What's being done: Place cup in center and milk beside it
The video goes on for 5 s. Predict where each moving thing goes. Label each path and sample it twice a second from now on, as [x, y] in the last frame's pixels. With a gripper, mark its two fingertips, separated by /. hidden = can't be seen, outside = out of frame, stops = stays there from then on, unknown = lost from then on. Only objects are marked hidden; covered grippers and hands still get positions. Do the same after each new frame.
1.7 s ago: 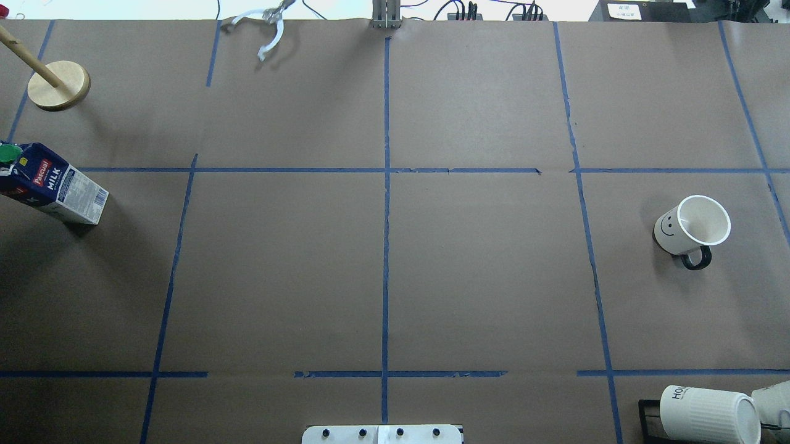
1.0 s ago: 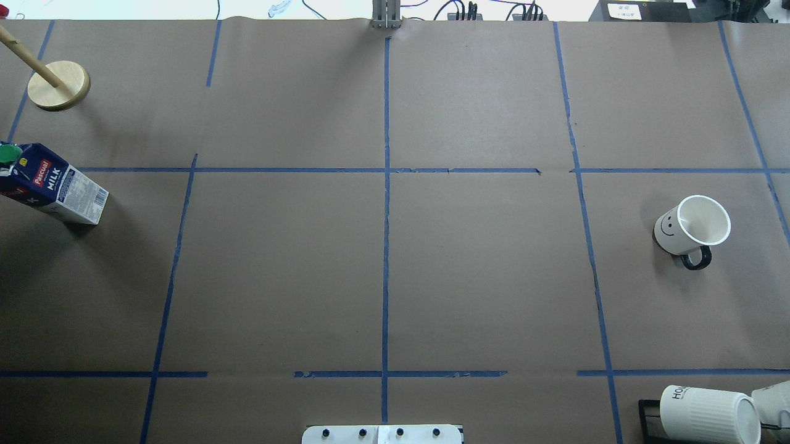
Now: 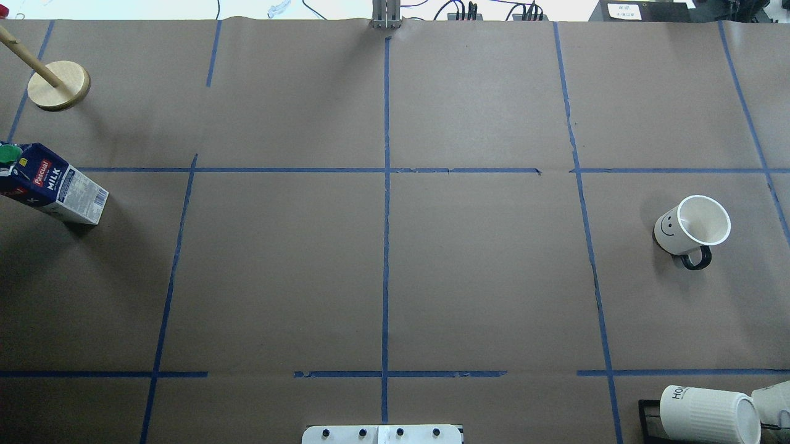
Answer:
white mug with black handle: [691, 228] [691, 228] [691, 228] [691, 228] [655, 225] [535, 218] [433, 200] [405, 192] stops
robot's left gripper: outside outside outside outside outside outside outside outside outside outside outside/[16, 163]
robot's right gripper: outside [785, 220]/outside [715, 217]/[756, 217] [697, 227]/[732, 225] [692, 225]/[696, 225] [561, 218]/[564, 218] [442, 200]/[445, 201] [426, 198]/[430, 199] [414, 187]/[446, 196] [499, 162]/[546, 178] [563, 181]/[611, 193]

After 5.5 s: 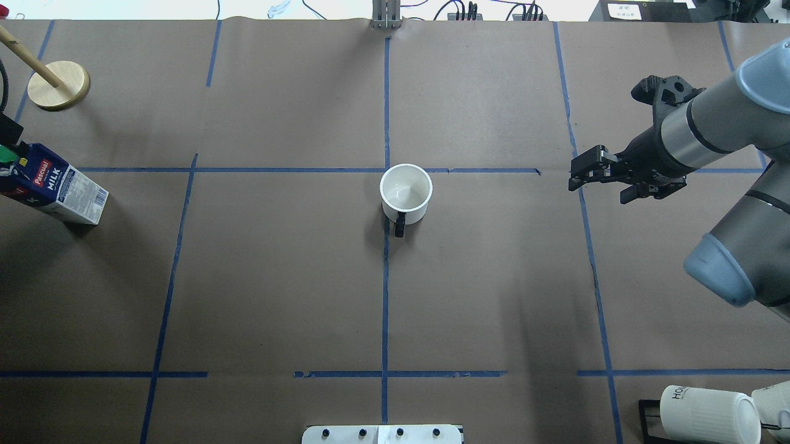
blue milk carton with green cap: [52, 184] [52, 184] [52, 184] [52, 184] [132, 187] [259, 191] [333, 188] [354, 183] stops
robot's left gripper: outside/[33, 157] outside/[47, 169] [11, 175]/[57, 180] [32, 168]/[64, 171] [118, 142]/[140, 140] [287, 180]/[309, 178] [329, 173]/[352, 171] [340, 170]/[362, 167] [345, 170]/[366, 168] [336, 168]/[377, 164] [322, 146]/[381, 141]
robot's right gripper: [571, 186]/[619, 198] [572, 187]/[619, 198] [571, 187]/[618, 199] [570, 189]/[617, 200] [585, 191]/[632, 202] [651, 199]/[700, 204] [662, 202]/[711, 207] stops

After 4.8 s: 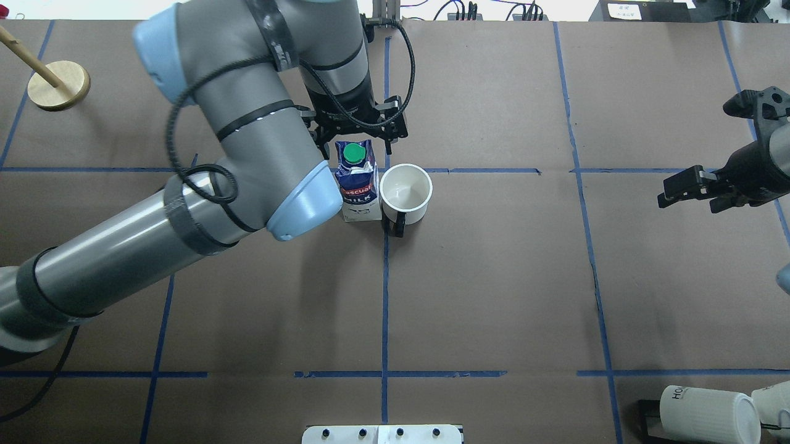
robot's left gripper: [330, 156]/[385, 151] [281, 142]/[339, 139] [109, 151]/[165, 163] outside outside outside outside outside outside stops
robot's right gripper: [661, 203]/[710, 207] [667, 200]/[717, 205] [756, 189]/outside outside outside outside outside outside stops

